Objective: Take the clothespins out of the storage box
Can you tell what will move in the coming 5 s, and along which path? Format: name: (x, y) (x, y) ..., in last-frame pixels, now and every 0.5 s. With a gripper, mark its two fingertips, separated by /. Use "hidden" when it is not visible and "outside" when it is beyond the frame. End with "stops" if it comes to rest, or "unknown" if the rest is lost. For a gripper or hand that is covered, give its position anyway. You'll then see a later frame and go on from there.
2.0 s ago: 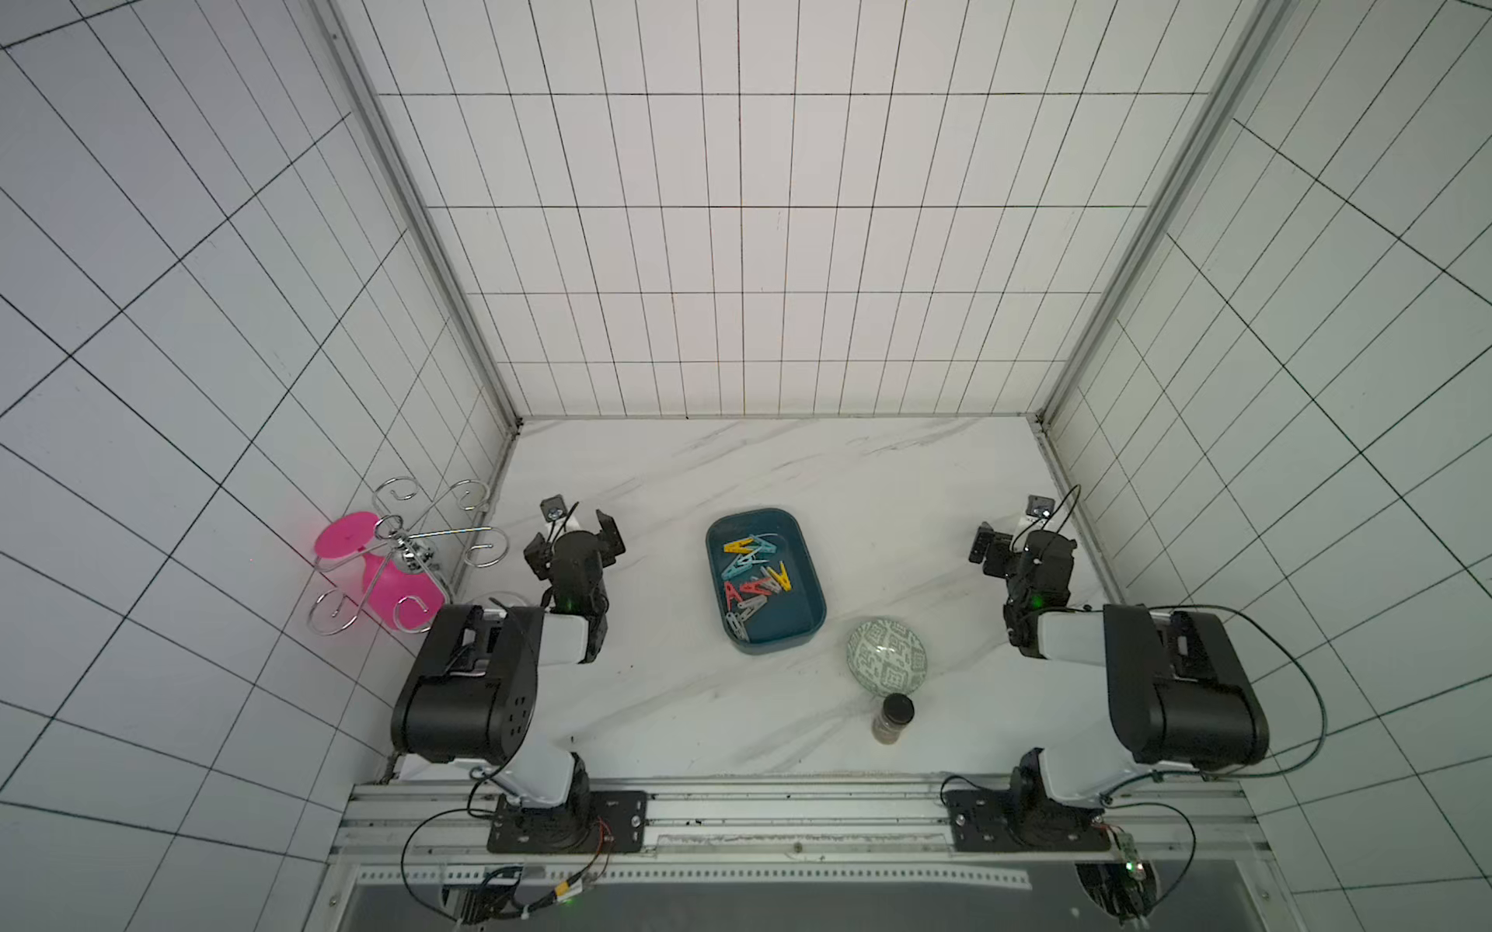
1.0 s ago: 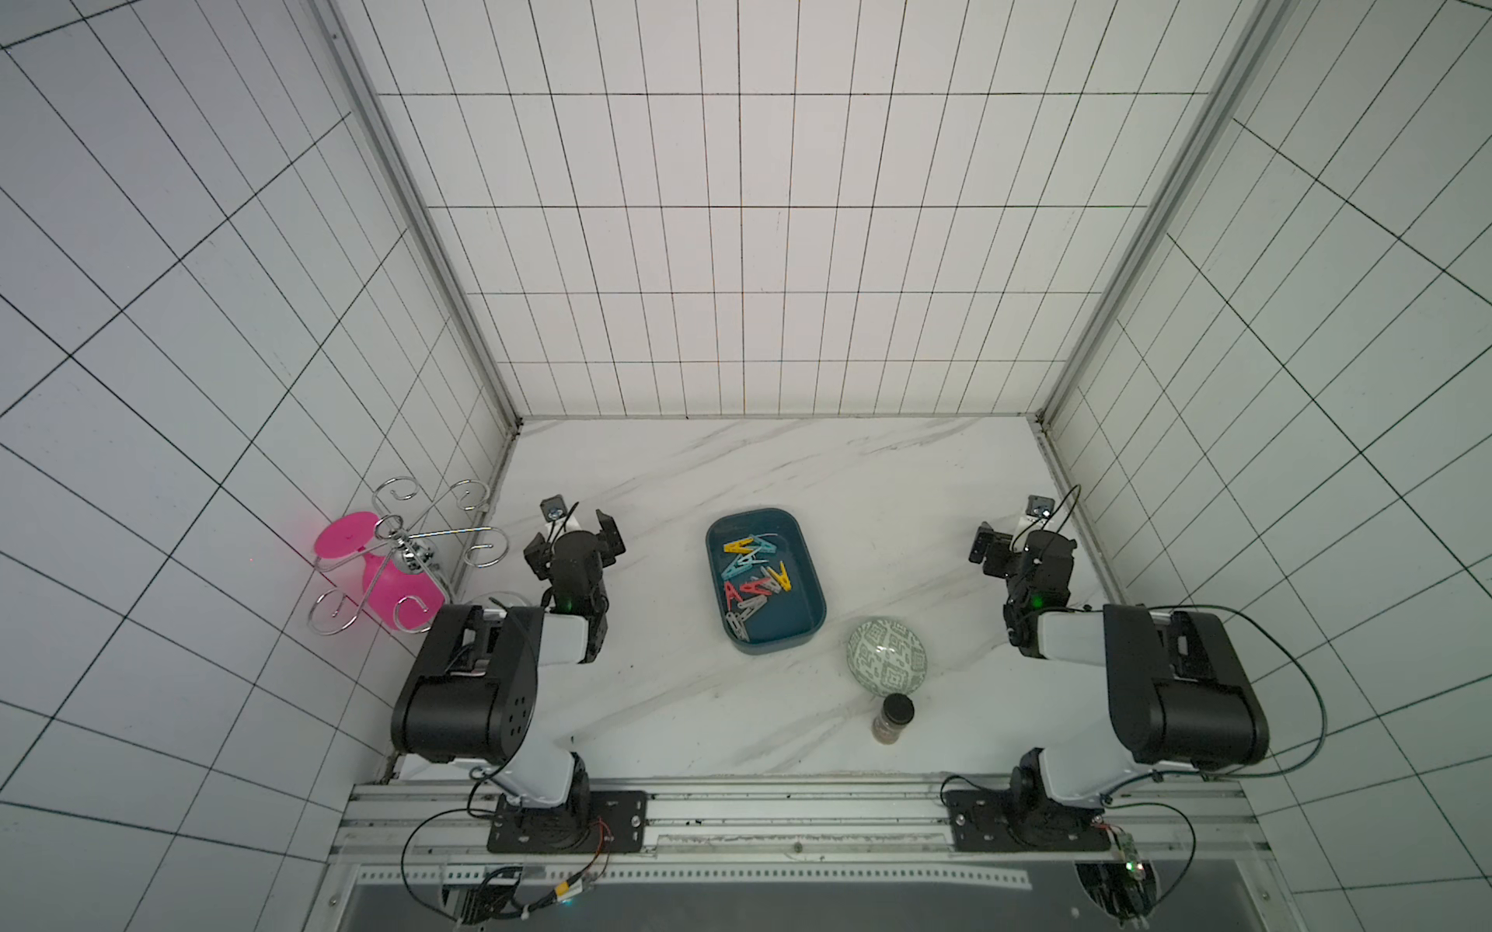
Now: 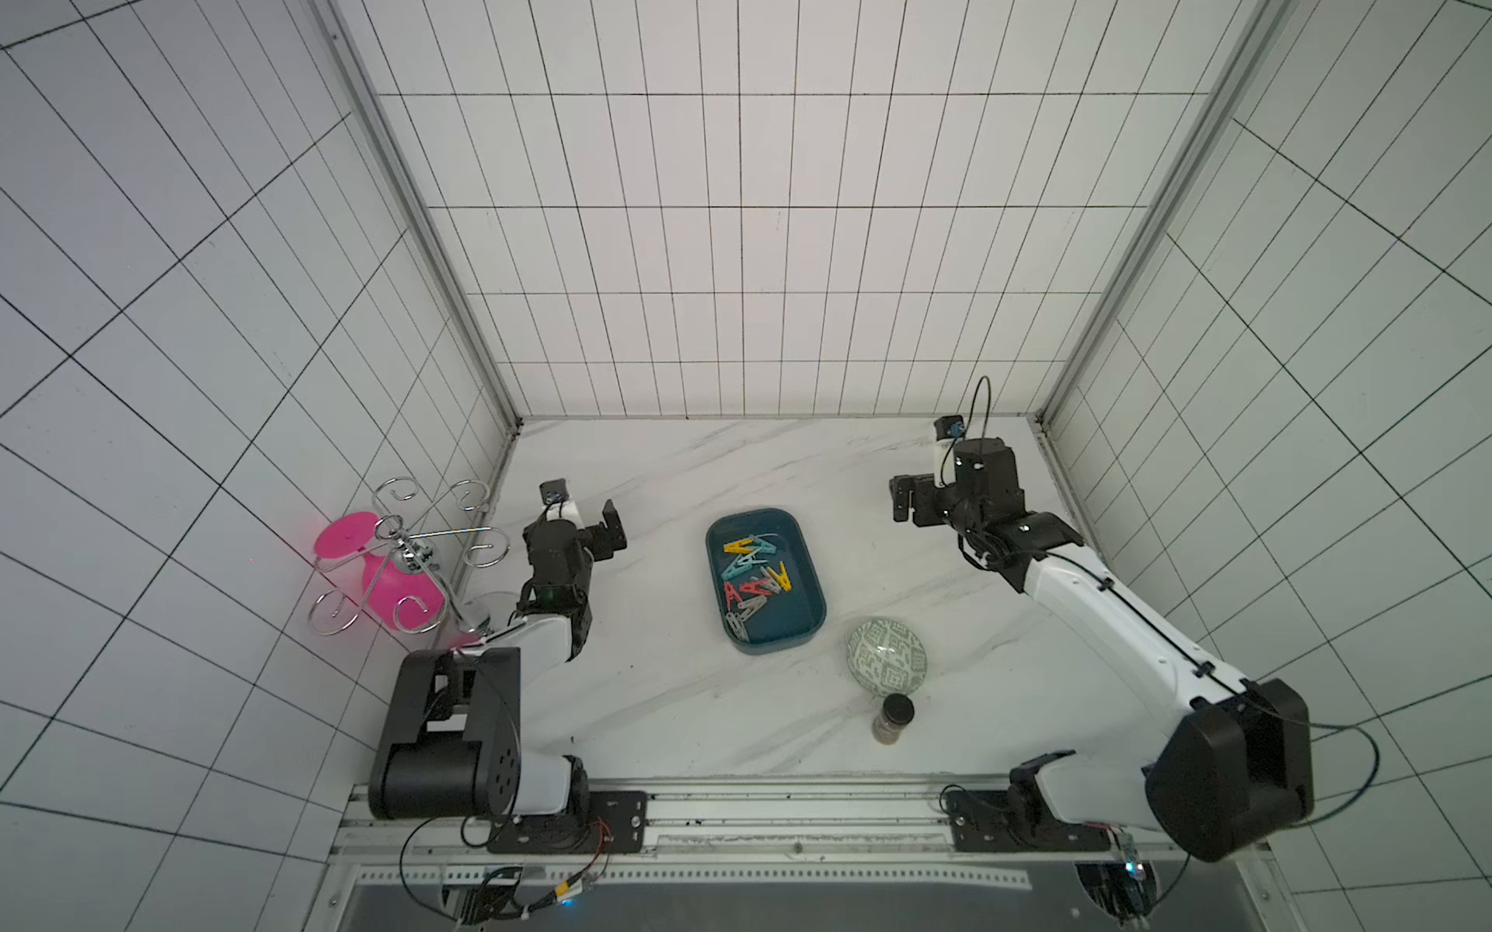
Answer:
teal storage box: (765, 580) (765, 580) (765, 580) (759, 581) (753, 622) (748, 645) stops
red clothespin: (753, 587) (753, 587) (753, 587) (748, 593) (746, 631) (737, 655) (737, 655) (737, 655) (737, 655) (737, 655) (741, 643)
grey clothespin: (760, 573) (760, 573) (760, 573) (759, 577) (755, 617) (751, 641) (751, 641) (751, 641) hidden hidden hidden
yellow clothespin: (776, 578) (776, 578) (776, 578) (773, 583) (769, 620) (767, 645) (767, 645) (767, 645) hidden hidden hidden
turquoise clothespin: (753, 557) (753, 557) (753, 557) (754, 560) (751, 596) (748, 617) (748, 617) (748, 617) hidden hidden hidden
turquoise clothespin: (737, 566) (737, 566) (737, 566) (736, 567) (732, 603) (725, 624) stops
yellow clothespin: (739, 548) (739, 548) (739, 548) (741, 545) (739, 580) (734, 601) (734, 601) (734, 601) hidden hidden hidden
turquoise clothespin: (762, 543) (762, 543) (762, 543) (764, 548) (762, 582) (758, 603) (758, 603) (758, 603) hidden hidden hidden
robot's left gripper: (551, 515)/(607, 504) (592, 508)/(644, 510) (605, 531)/(654, 534) (615, 534)/(662, 543) (634, 535)/(681, 553) (644, 542)/(689, 563) (648, 548)/(693, 569) stops
robot's right gripper: (893, 483)/(951, 478) (812, 543)/(863, 539) (796, 568)/(822, 567) (803, 573)/(808, 572) (801, 613)/(805, 613) (797, 643)/(807, 643) (803, 622)/(825, 611) (767, 640)/(782, 618) (749, 665)/(762, 645) (739, 663)/(748, 650) (740, 657)/(744, 651)

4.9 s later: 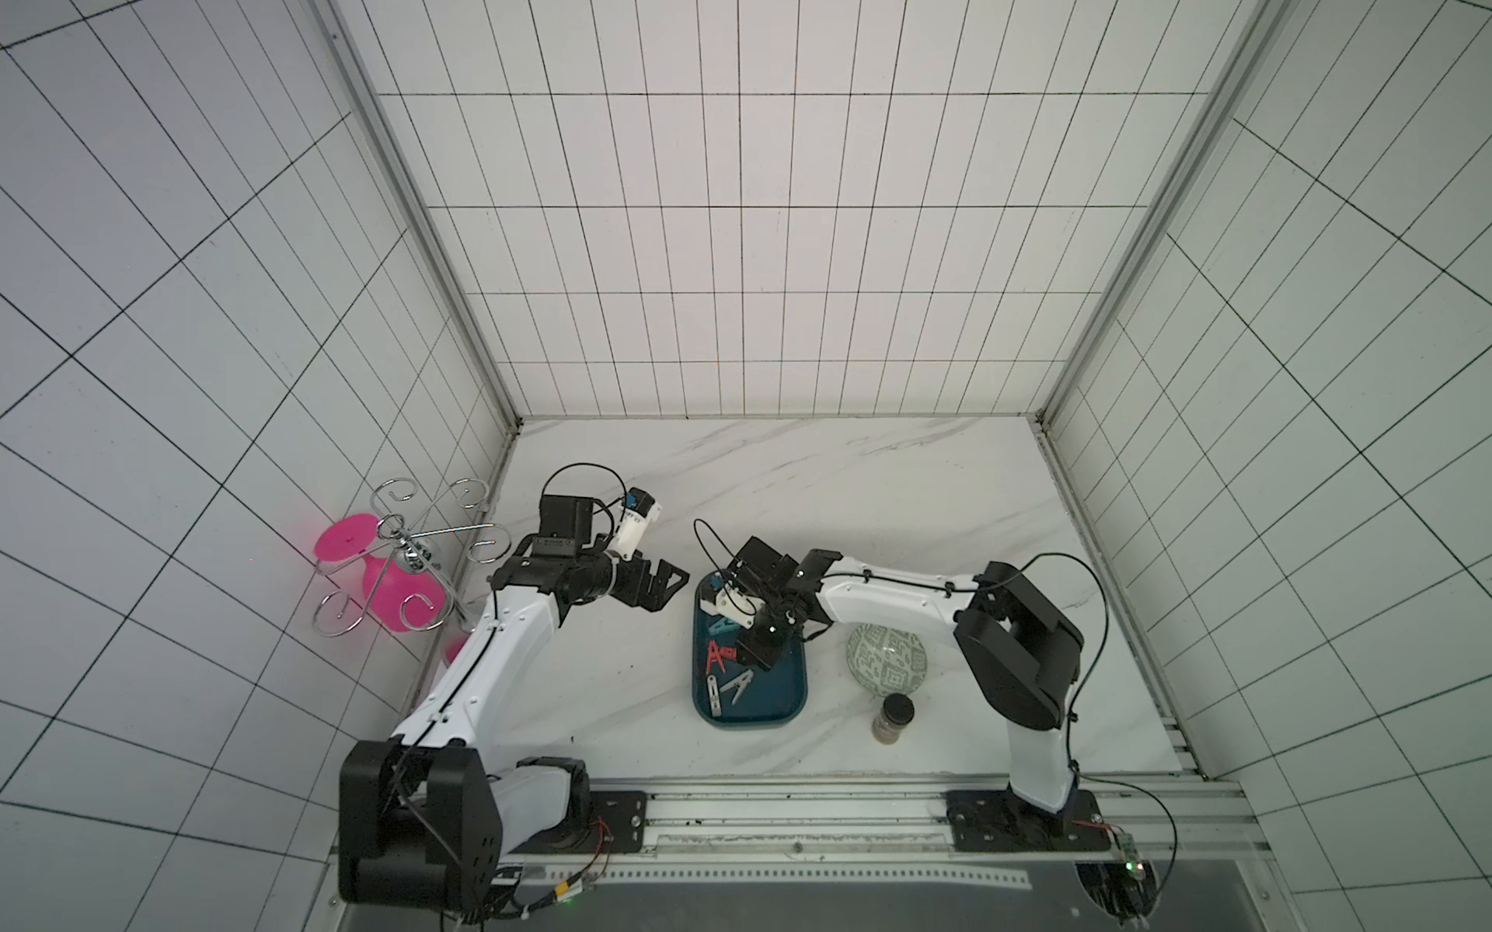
red clothespin: (737, 652) (769, 582) (858, 550) hidden hidden hidden hidden hidden hidden hidden hidden
robot's left gripper: (643, 557)/(686, 578) (643, 557)/(686, 578) (650, 562)/(691, 585) (660, 570)/(698, 595) (663, 574)/(699, 600) (675, 589)/(704, 620) stops
robot's right gripper: (740, 660)/(744, 655) (772, 593)/(776, 590) (854, 562)/(858, 563) (862, 576)/(869, 577) (850, 570)/(867, 567) (791, 612)/(803, 599) (752, 639)/(761, 624) (735, 646)/(743, 633) (739, 649)/(744, 642) (740, 637)/(742, 634) (778, 572)/(780, 570)

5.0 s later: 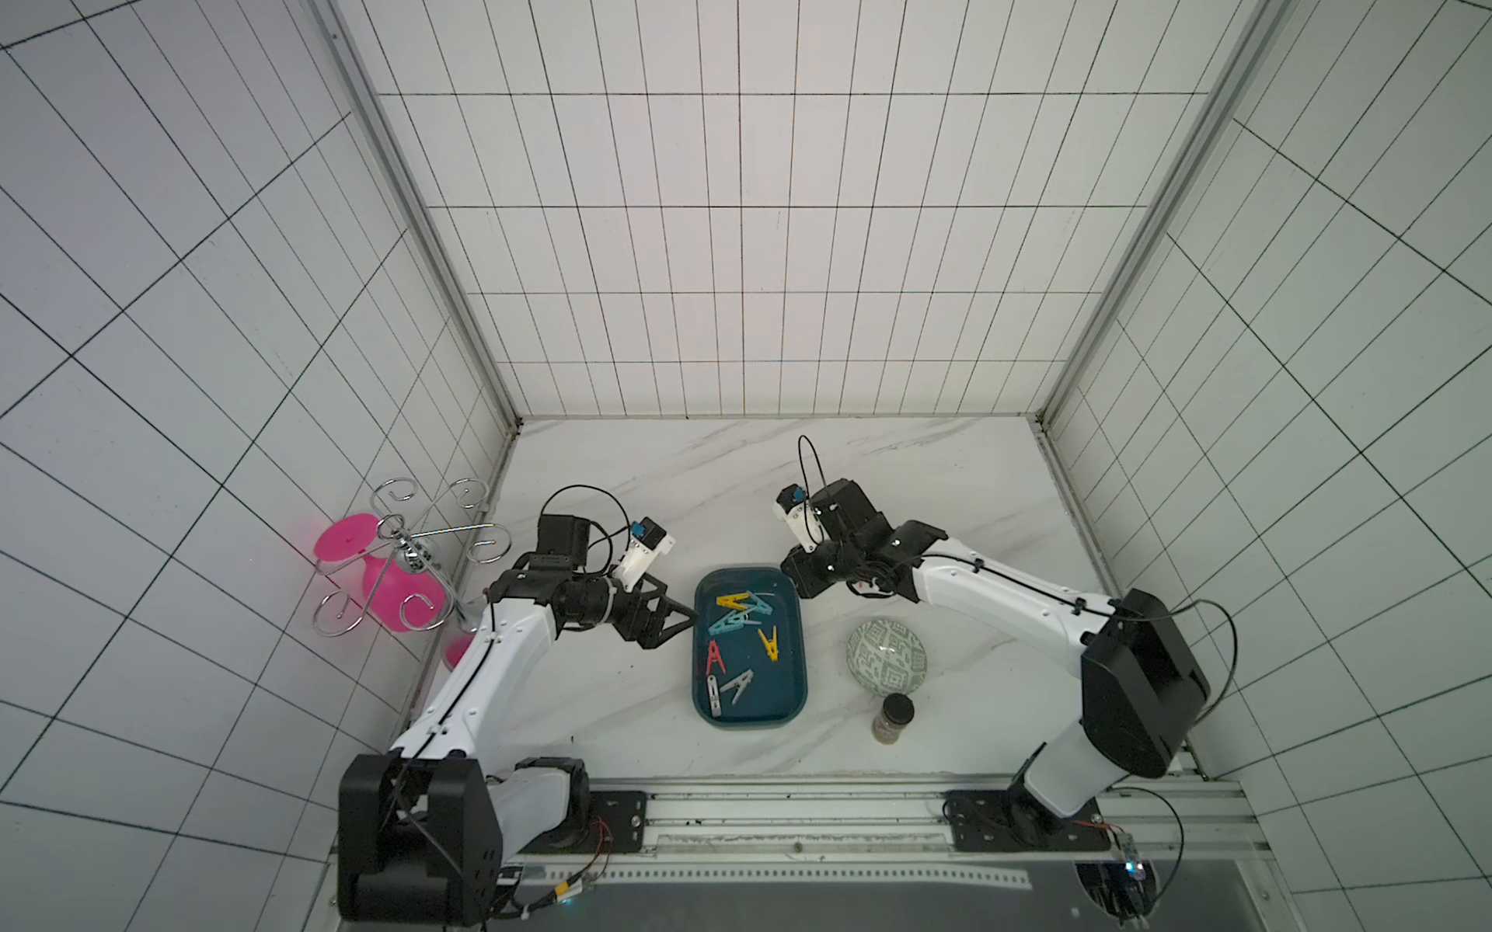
yellow clothespin: (769, 643) (769, 643) (769, 643) (769, 643) (769, 643) (771, 643) (773, 643) (772, 639) (805, 589) (840, 578) (842, 585)
robot's right gripper: (782, 569)/(784, 567) (831, 555)/(834, 555) (844, 586)/(848, 585) (838, 582)/(853, 579) (793, 569)/(810, 565) (773, 606)/(790, 604) (772, 621)/(786, 619) (774, 621)/(777, 620) (797, 564)/(799, 564) (853, 551)/(855, 552) (844, 565)/(855, 566)

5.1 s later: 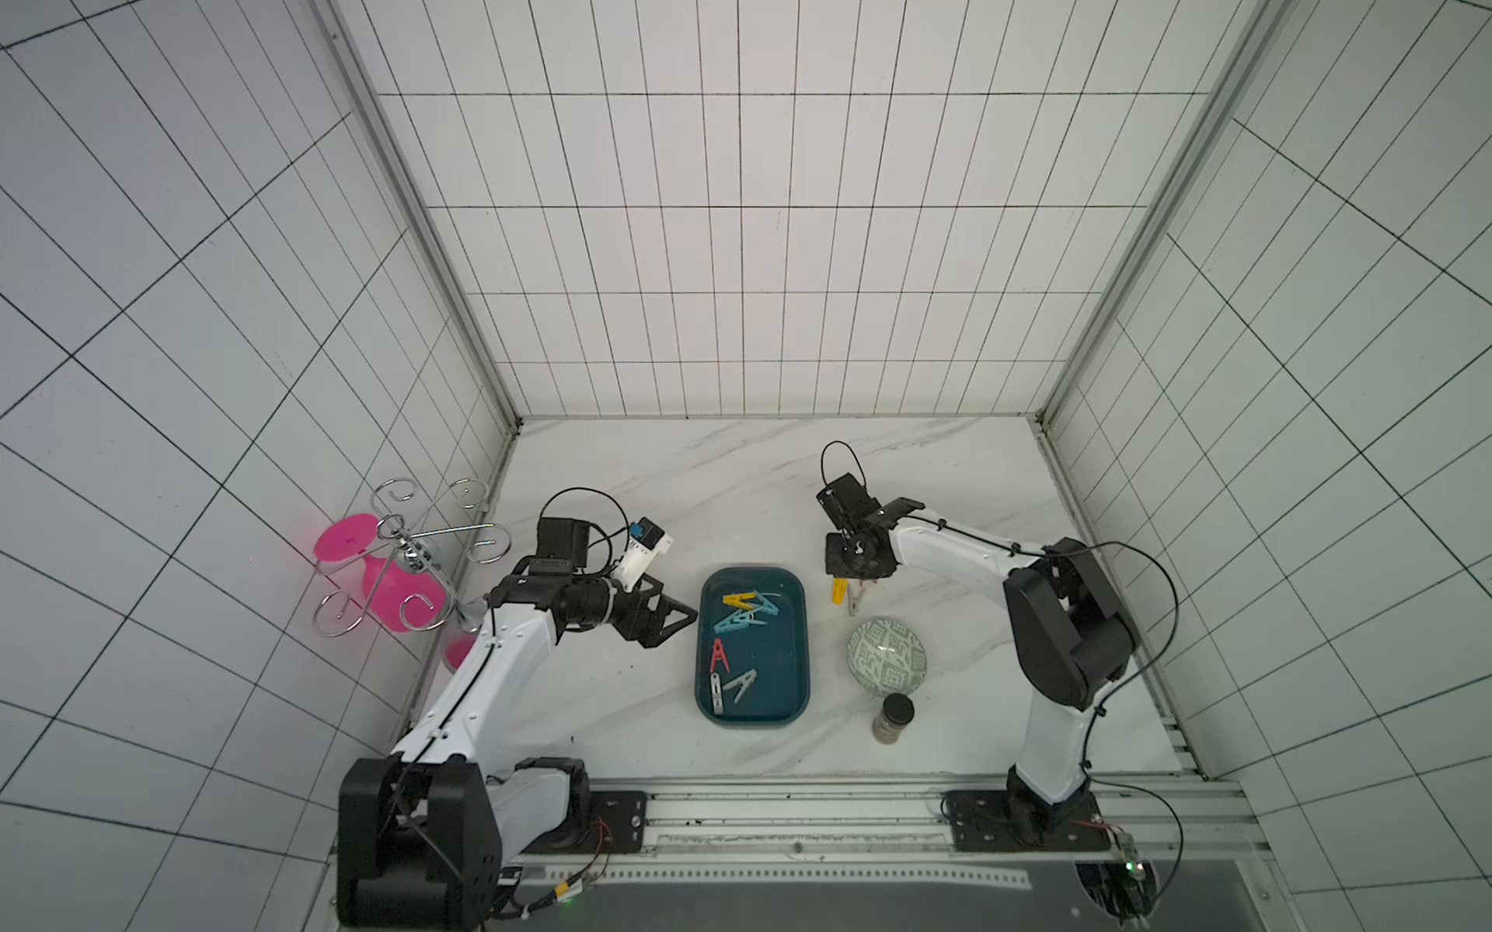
turquoise clothespin: (748, 617) (748, 617) (748, 617) (748, 617) (748, 615) (760, 571) (818, 531) hidden hidden hidden hidden
robot's right gripper: (841, 564)/(857, 565) (797, 570)/(810, 557) (771, 629)/(777, 613) (761, 633)/(766, 618) (761, 625)/(762, 620) (768, 583)/(771, 579) (826, 546)/(830, 545) (835, 565)/(840, 564) (838, 563)/(848, 562) (818, 555)/(831, 549) (768, 600)/(777, 585)

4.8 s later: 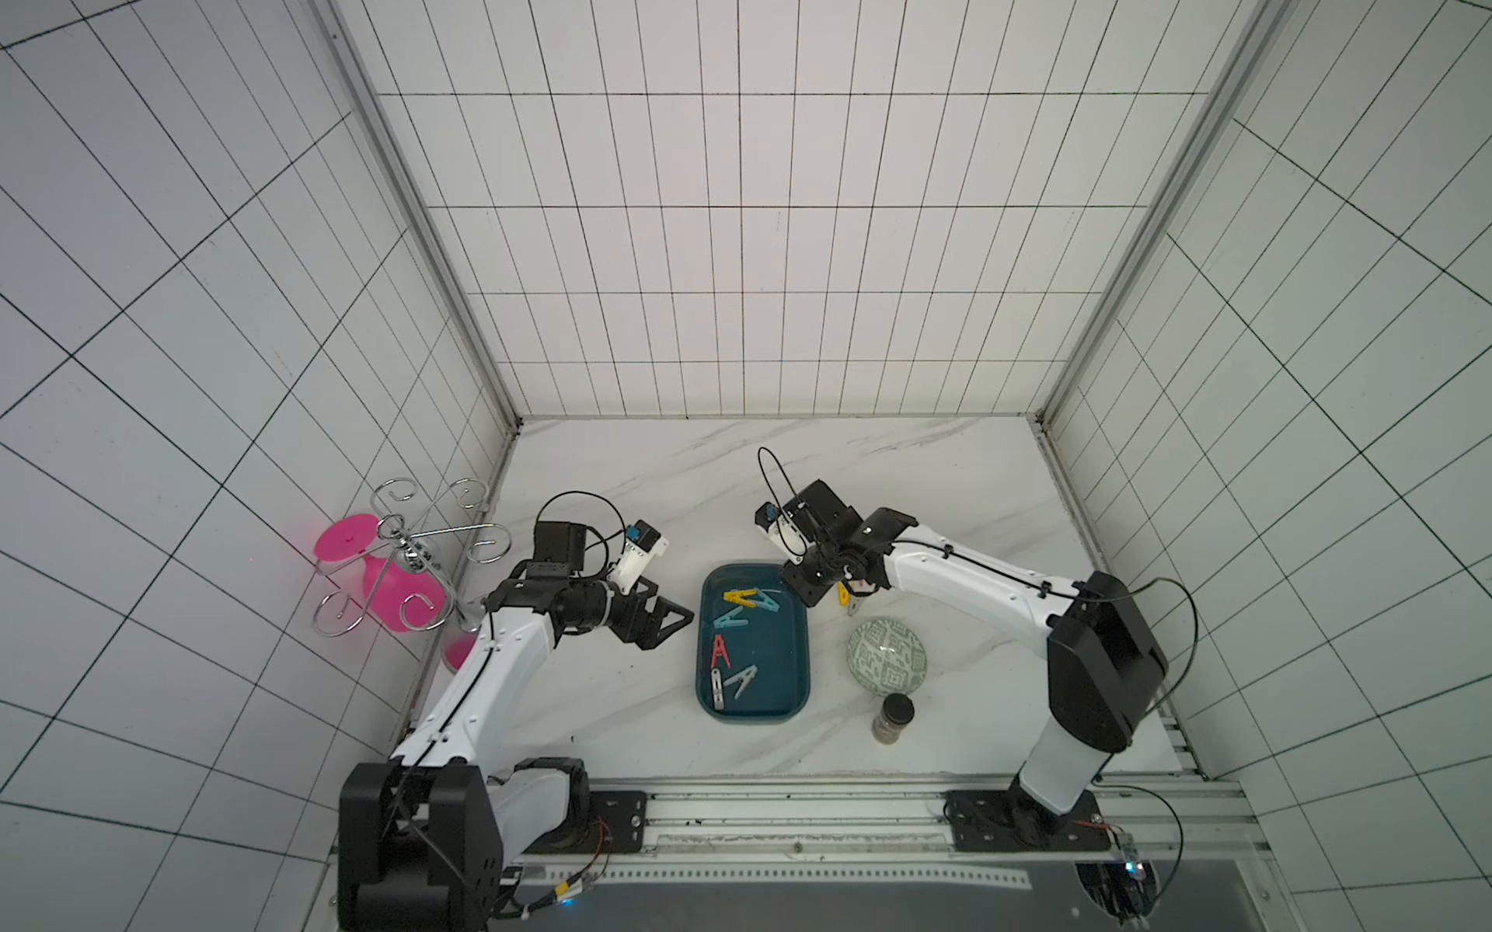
turquoise clothespin: (730, 620) (730, 620) (730, 620) (730, 620) (741, 594) (753, 569) hidden hidden hidden hidden hidden
robot's right gripper: (786, 584)/(797, 571) (755, 616)/(763, 599) (744, 627)/(751, 610) (742, 628)/(746, 618) (742, 624)/(743, 622) (777, 568)/(778, 566) (821, 553)/(823, 552) (822, 581)/(826, 580) (823, 588)/(832, 585) (818, 561)/(830, 554) (758, 592)/(767, 579)

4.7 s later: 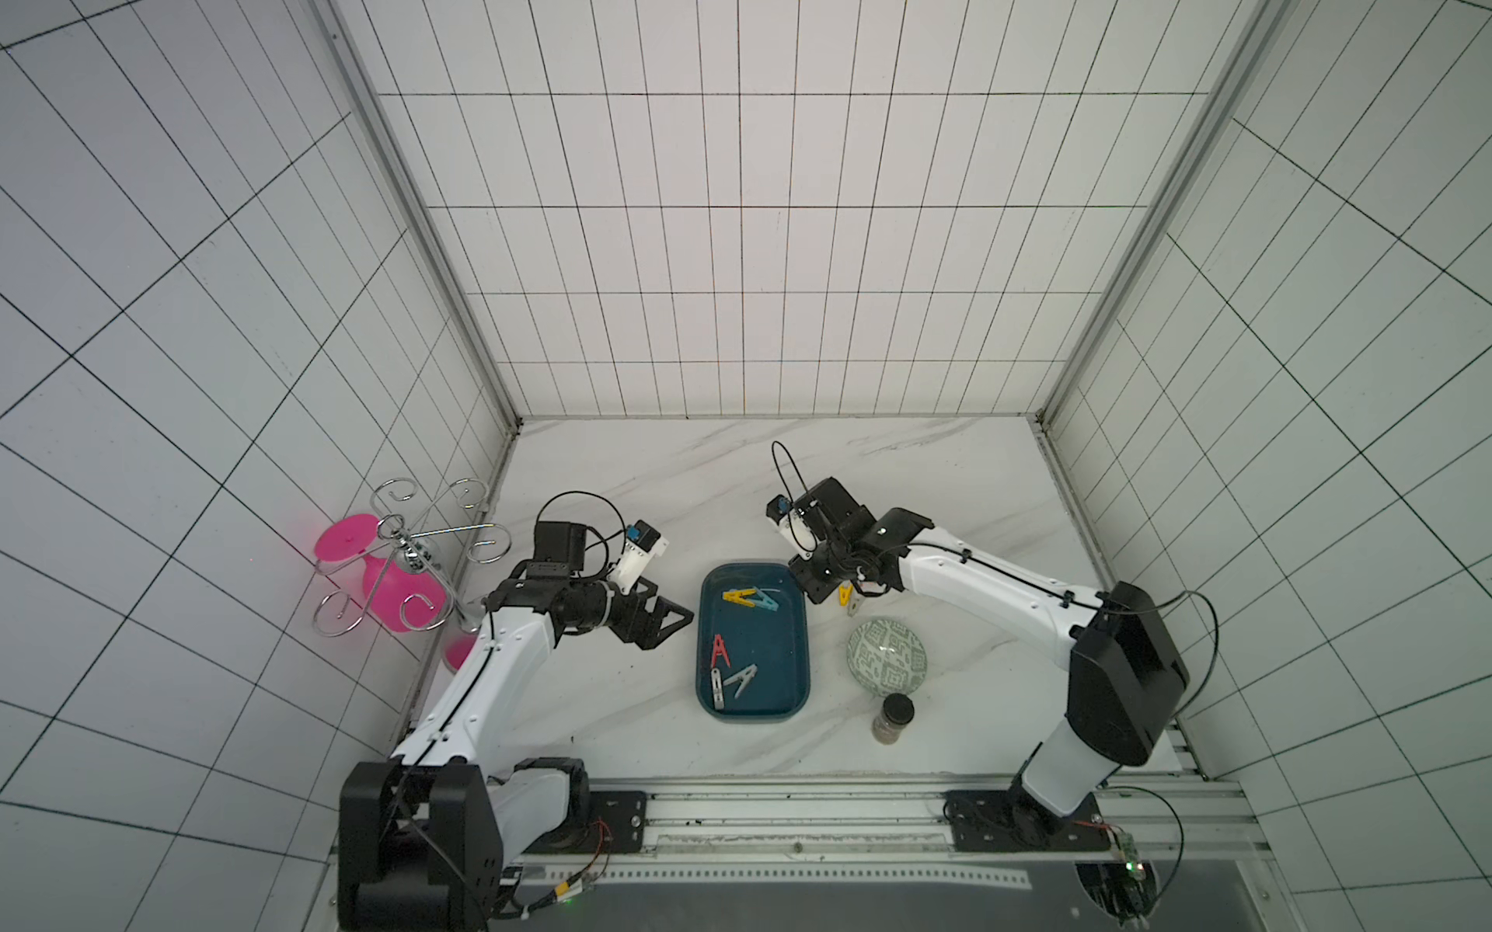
turquoise clothespin: (765, 599) hidden hidden hidden hidden (762, 606) hidden hidden (765, 631) stops
robot's right gripper: (794, 577)/(805, 567) (751, 598)/(759, 585) (749, 605)/(758, 591) (743, 605)/(751, 592) (739, 606)/(741, 602) (743, 610)/(745, 607) (743, 621)/(745, 618) (746, 631)/(751, 624) (743, 625)/(752, 613) stops

